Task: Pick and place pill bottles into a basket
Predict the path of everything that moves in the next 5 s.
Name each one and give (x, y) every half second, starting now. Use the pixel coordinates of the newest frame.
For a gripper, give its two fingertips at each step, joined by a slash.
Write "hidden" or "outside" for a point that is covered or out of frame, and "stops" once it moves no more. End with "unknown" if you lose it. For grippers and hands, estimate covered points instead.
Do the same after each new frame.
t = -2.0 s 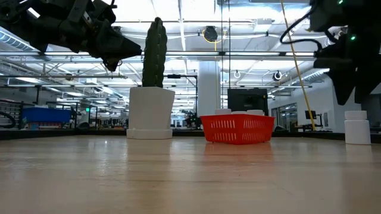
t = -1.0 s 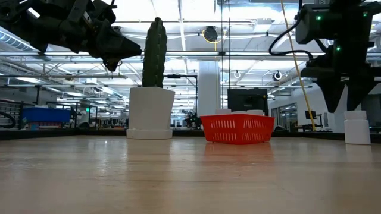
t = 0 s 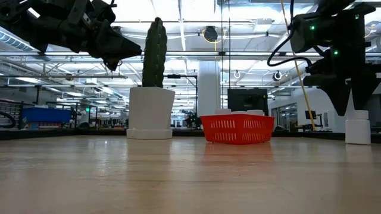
white pill bottle: (358, 127) (367, 127) (375, 127) (375, 127) (375, 127) (373, 127) (365, 127) (346, 127) (324, 124) (278, 84) (250, 74)
robot's right gripper: (356, 121)/(374, 117) (373, 113)/outside (352, 110)/(370, 109) (352, 108)/(374, 109) (361, 115)/outside (365, 116)/outside (362, 123)/(378, 123) (344, 122)/(356, 123) (322, 117)/(331, 119) (279, 75)/(286, 82) (250, 66)/(255, 70)

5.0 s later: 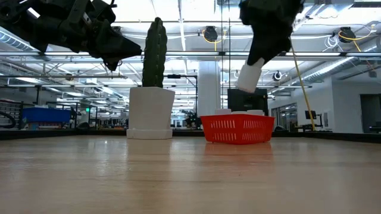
white pill bottle: (250, 74) (248, 91) (245, 106) (241, 115) (237, 122) (236, 125) stops
robot's right gripper: (250, 66)/(255, 70) (247, 89)/(251, 91) (245, 104)/(248, 105) (236, 114)/(239, 114) (234, 119)/(238, 120) (235, 124)/(239, 124) (230, 108)/(235, 110) (160, 19)/(159, 38) (84, 22)/(95, 40) (208, 6)/(208, 7) (298, 28)/(298, 28)

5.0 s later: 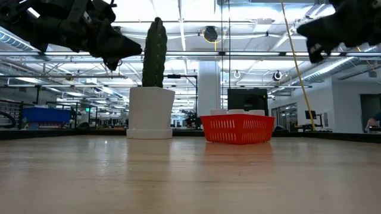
white pill bottle: hidden hidden hidden hidden hidden hidden hidden hidden hidden (14, 109) (65, 98)
robot's left gripper: (141, 50)/(140, 47) (139, 27)/(137, 23) outside outside outside (30, 46)/(6, 29) outside outside outside outside (106, 50)/(90, 37)
robot's right gripper: (298, 28)/(298, 28) (315, 34)/(315, 34) stops

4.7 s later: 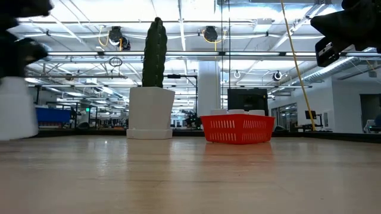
white pill bottle: (14, 109) (99, 91) (184, 73) (234, 79) (233, 106) (233, 122) stops
robot's left gripper: (18, 91)/outside (148, 44)/(142, 35) (199, 49)/(197, 42) (234, 68)/(232, 64) (233, 88)/(232, 87) (232, 109)/(230, 109) (230, 103)/(228, 102) (188, 45)/(187, 44) (117, 50)/(115, 49) (80, 55)/(78, 54) (83, 53)/(82, 53)
robot's right gripper: (316, 36)/(315, 36) (316, 36)/(315, 36) (316, 36)/(315, 36) (316, 36)/(315, 36) (316, 36)/(315, 36) (316, 36)/(315, 36) (316, 36)/(315, 37) (315, 38)/(315, 38) (315, 37)/(315, 37) (319, 21)/(318, 21) (311, 28)/(311, 29)

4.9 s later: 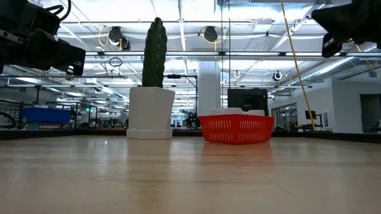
robot's right gripper: (315, 26)/(315, 26) (313, 30)/(313, 30) (313, 37)/(313, 37) stops

